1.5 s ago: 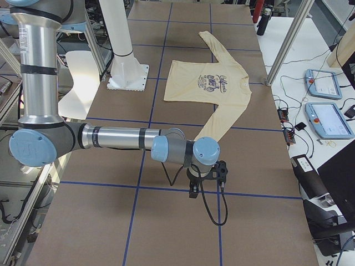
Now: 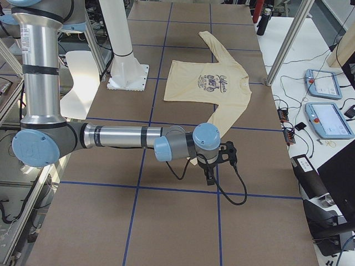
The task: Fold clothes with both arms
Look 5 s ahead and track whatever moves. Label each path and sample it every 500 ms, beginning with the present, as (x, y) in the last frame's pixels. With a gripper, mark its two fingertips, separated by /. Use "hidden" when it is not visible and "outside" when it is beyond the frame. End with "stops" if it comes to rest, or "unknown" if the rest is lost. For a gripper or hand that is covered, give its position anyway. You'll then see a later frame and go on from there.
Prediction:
robot's right gripper: (206, 161)/(209, 180) (205, 152)/(207, 169) (201, 147)/(201, 163) (196, 149)/(196, 164) (194, 148)/(193, 163) (192, 150)/(191, 165) (192, 153)/(191, 165) (192, 153)/(192, 161) (193, 155)/(193, 159) (195, 153)/(195, 153) (201, 131)/(201, 131)

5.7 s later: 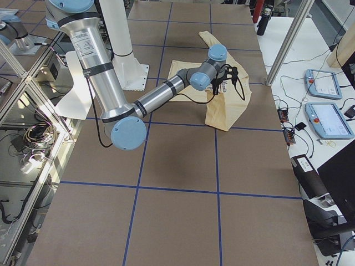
robot's right gripper: (215, 92)/(215, 92) (219, 74)/(219, 74) (223, 58)/(223, 58) (227, 50)/(227, 51) (229, 52)/(229, 53) (227, 55)/(227, 56) (223, 59)/(223, 59) (219, 63)/(219, 63) (218, 63)/(218, 63) (219, 57)/(219, 64) (223, 51)/(222, 61)

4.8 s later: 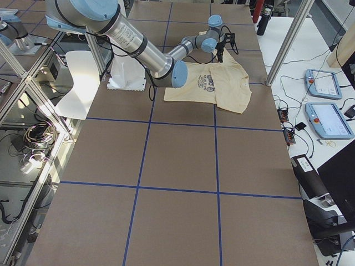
robot's left gripper: outside/(212, 3) (209, 13)/(209, 17) (205, 24)/(206, 29) (205, 28)/(205, 33) (204, 30)/(204, 35) (204, 31)/(204, 35) (204, 31)/(204, 35) (204, 32)/(204, 35) (204, 33)/(204, 34) (204, 31)/(204, 31) (211, 24)/(211, 24)
robot's right gripper: (222, 52)/(221, 62) (223, 51)/(221, 62) (222, 53)/(221, 63) (223, 54)/(221, 65) (223, 54)/(222, 65) (223, 54)/(222, 65) (223, 54)/(222, 65) (223, 54)/(222, 65) (223, 55)/(222, 65) (222, 58)/(221, 70) (222, 68)/(220, 80)

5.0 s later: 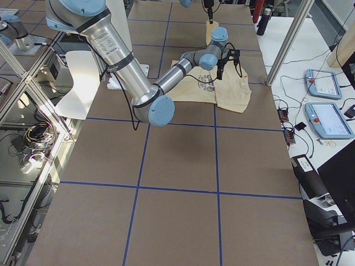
robot's left gripper: (211, 24)/(211, 24) (218, 22)/(218, 22) (221, 22)/(221, 22) (217, 23)/(217, 23) (213, 25)/(213, 25) (214, 31)/(214, 31) (217, 42)/(217, 42) (217, 49)/(217, 49) (217, 57)/(217, 57) (211, 75)/(211, 75) (200, 86)/(200, 86)
robot's right gripper: (222, 67)/(220, 79) (214, 89)/(213, 101) (211, 102)/(211, 115) (211, 104)/(212, 117) (211, 106)/(212, 119) (212, 107)/(212, 120) (212, 108)/(212, 121) (213, 109)/(213, 122) stops

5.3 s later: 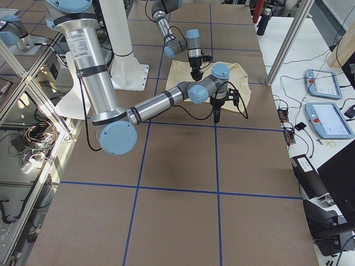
robot's left gripper: (198, 87)/(198, 87) (195, 87)/(196, 87) (193, 69)/(197, 69) (190, 55)/(193, 54) (190, 50)/(192, 48) (186, 53)/(188, 52) stops
robot's right gripper: (215, 109)/(216, 122) (216, 109)/(216, 122) (213, 106)/(213, 118) (202, 92)/(200, 105) (189, 86)/(185, 99) (178, 87)/(174, 98) (174, 91)/(169, 102) (172, 92)/(168, 102) stops

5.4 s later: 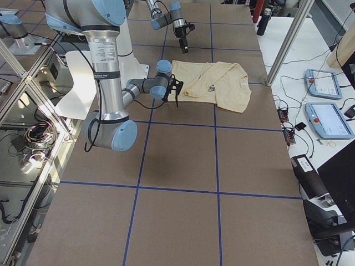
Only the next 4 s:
robot's left gripper: (185, 54)/(187, 53) (185, 54)/(187, 53) (185, 54)/(187, 53) (184, 54)/(187, 53) (184, 55)/(186, 54) (184, 55)/(186, 54) (184, 55)/(186, 55) (183, 56)/(185, 56) (178, 58)/(181, 60)

